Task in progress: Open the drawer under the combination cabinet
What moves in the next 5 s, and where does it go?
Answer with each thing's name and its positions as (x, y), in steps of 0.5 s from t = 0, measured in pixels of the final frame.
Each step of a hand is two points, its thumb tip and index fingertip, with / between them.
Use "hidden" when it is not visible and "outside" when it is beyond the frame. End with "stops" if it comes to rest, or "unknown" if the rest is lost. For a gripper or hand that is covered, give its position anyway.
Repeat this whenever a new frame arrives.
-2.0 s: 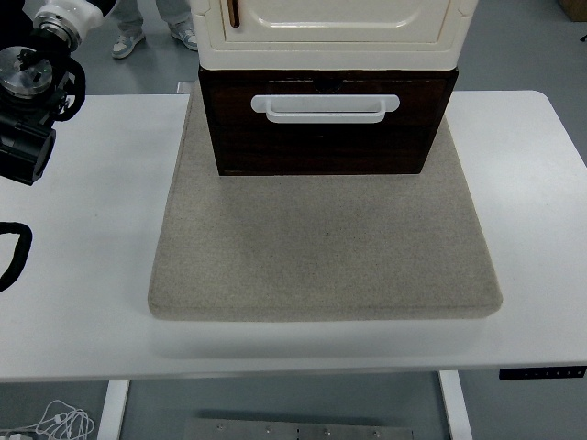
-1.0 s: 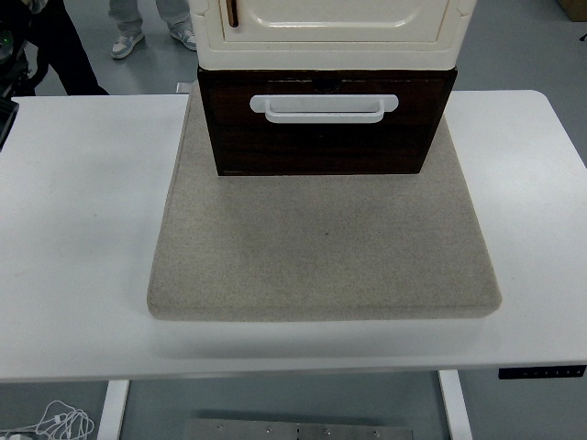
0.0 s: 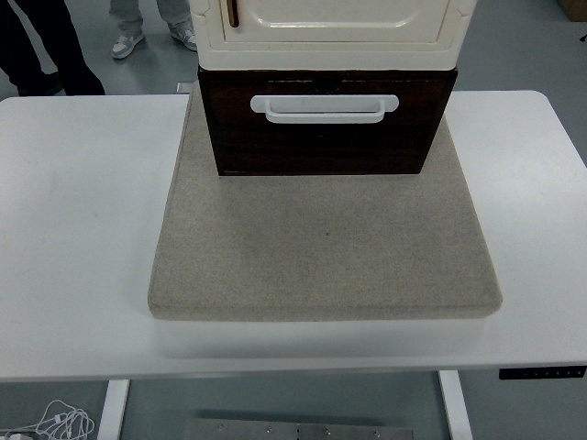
black and white robot hand: outside outside outside (304, 103)/(380, 12) (281, 140)/(348, 71) (274, 152)/(330, 89) (289, 158)/(338, 98) (303, 153)/(346, 96) (305, 160)/(348, 102) (304, 164)/(345, 106) (308, 169)/(348, 112)

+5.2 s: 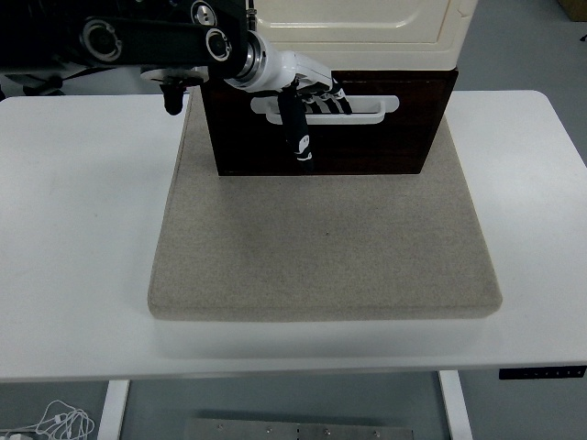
dark wooden drawer with white handle: (326, 104) (327, 106) (327, 109) (328, 112) (329, 116) (331, 121) stops
black and white robot hand: (310, 170)/(349, 114) (311, 171)/(351, 116) (314, 176)/(357, 121) (317, 180)/(362, 128) (320, 188)/(370, 136) (320, 197)/(375, 147) (325, 205)/(384, 158) (325, 213)/(387, 167) (359, 188)/(428, 136) outside outside

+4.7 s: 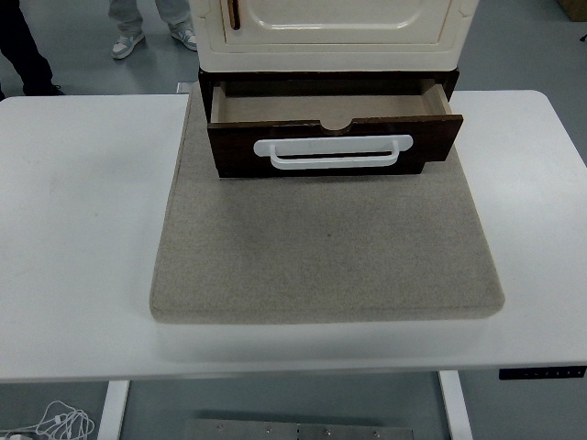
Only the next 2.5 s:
black and white robot hand: outside outside outside outside (109, 3)/(92, 0) (144, 2)/(126, 0)

